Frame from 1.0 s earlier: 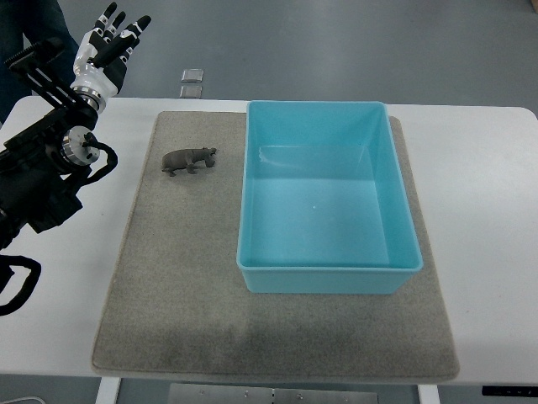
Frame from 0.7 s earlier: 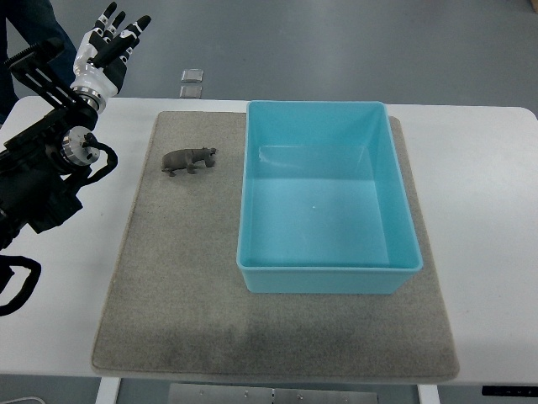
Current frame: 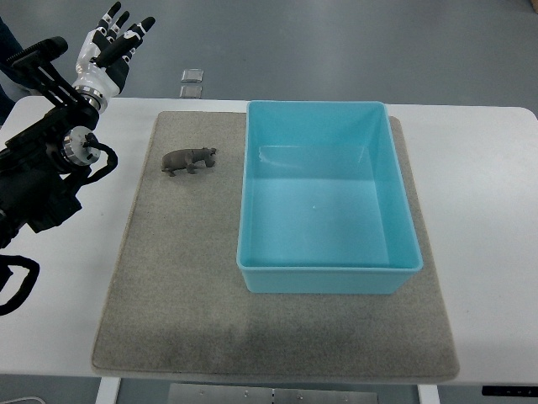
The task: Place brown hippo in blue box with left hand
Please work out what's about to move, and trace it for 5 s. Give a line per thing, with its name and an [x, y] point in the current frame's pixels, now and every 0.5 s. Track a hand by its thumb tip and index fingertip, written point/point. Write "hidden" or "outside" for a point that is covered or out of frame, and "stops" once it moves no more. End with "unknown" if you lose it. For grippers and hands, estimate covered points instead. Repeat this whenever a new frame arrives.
left robot hand: [152, 19]/[119, 4] [162, 26]/[129, 4] [192, 55]/[169, 13] [205, 106]/[203, 49] [186, 154]/[209, 98] [177, 176]/[209, 121] [175, 179]/[206, 127] [175, 183]/[207, 133] [175, 184]/[205, 140] [183, 180]/[204, 155] [187, 171]/[206, 152]

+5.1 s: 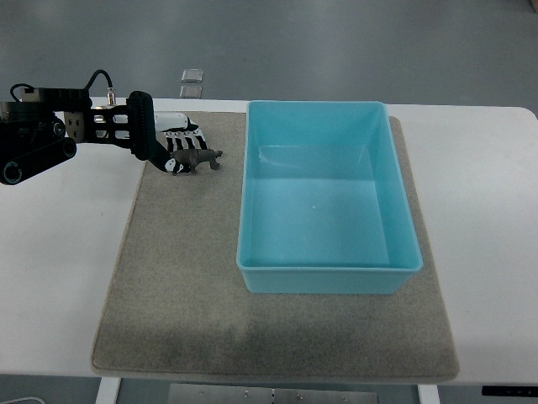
brown toy hippo: [196, 159] [216, 99] [275, 111] [325, 148] [327, 173] [335, 201] stops
left robot hand: [188, 169]/[207, 151] [209, 111]/[227, 88] [267, 123]/[288, 99] [315, 160]/[340, 136] [314, 180]/[341, 146] [296, 173]/[329, 109] [249, 100]/[245, 48] [207, 42]/[174, 2] [187, 40]/[151, 14] [189, 31]/[162, 16] [182, 33]/[157, 24]

